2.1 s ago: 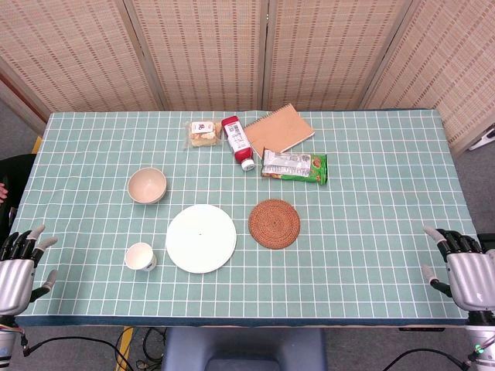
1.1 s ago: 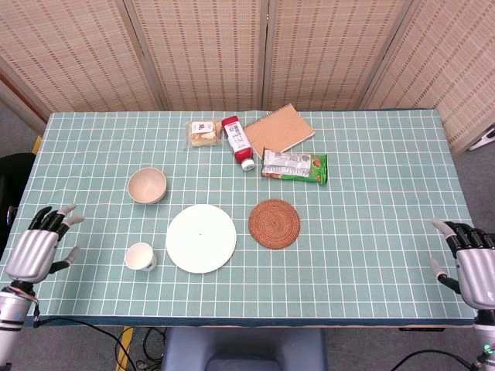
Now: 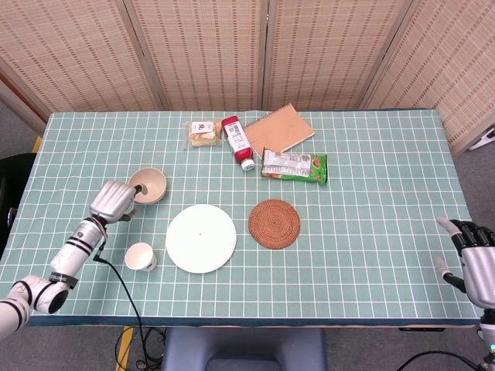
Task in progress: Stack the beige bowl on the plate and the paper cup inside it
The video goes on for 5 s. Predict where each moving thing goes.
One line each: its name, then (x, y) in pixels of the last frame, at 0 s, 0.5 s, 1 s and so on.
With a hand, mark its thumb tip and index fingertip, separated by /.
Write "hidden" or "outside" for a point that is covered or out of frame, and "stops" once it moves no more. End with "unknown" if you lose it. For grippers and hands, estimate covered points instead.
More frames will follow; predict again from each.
beige bowl: (147, 186) (147, 186) (148, 185) (149, 184) (160, 189) (202, 216) (200, 230) (199, 233) stops
left robot hand: (136, 209)/(146, 191) (145, 207)/(152, 195) (143, 205)/(147, 196) (144, 205)/(145, 199) (151, 207)/(153, 202) (189, 230)/(193, 224) (188, 241)/(194, 234) (186, 244)/(196, 233) (170, 236)/(188, 219) (152, 252)/(178, 217) (145, 268)/(171, 228)
right robot hand: (438, 258)/(436, 219) (442, 260)/(441, 221) (443, 261)/(443, 221) (443, 261)/(443, 221) (442, 259)/(441, 220) (442, 260)/(442, 221) (445, 262)/(447, 223) (446, 261)/(448, 222) (445, 261)/(446, 221) (442, 258)/(442, 220) (439, 258)/(439, 218)

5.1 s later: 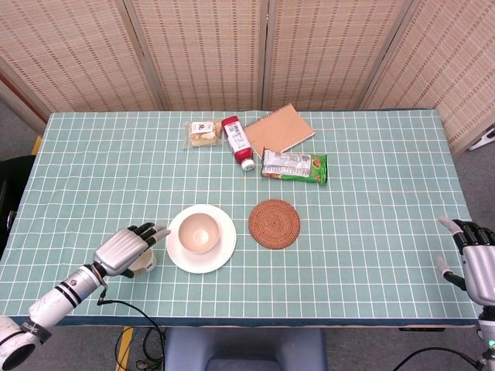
white paper cup: (141, 257) (141, 257) (141, 257) (141, 251) (161, 233) (185, 229) (196, 231) (203, 233) (198, 230) stops
left robot hand: (144, 271)/(170, 231) (140, 273)/(167, 235) (136, 273)/(156, 247) (137, 264)/(151, 243) (157, 245)/(171, 226) (182, 240)/(196, 222) (186, 242)/(207, 217) (186, 245)/(213, 210) (167, 230)/(189, 188) (106, 231)/(114, 188) (66, 261)/(64, 219)
right robot hand: (439, 258)/(439, 218) (437, 258)/(437, 219) (436, 258)/(436, 219) (434, 256)/(435, 218) (433, 255)/(433, 217) (439, 258)/(439, 219) (442, 260)/(443, 220) (445, 260)/(446, 221) (444, 258)/(445, 219) (437, 258)/(437, 218) (430, 261)/(429, 224)

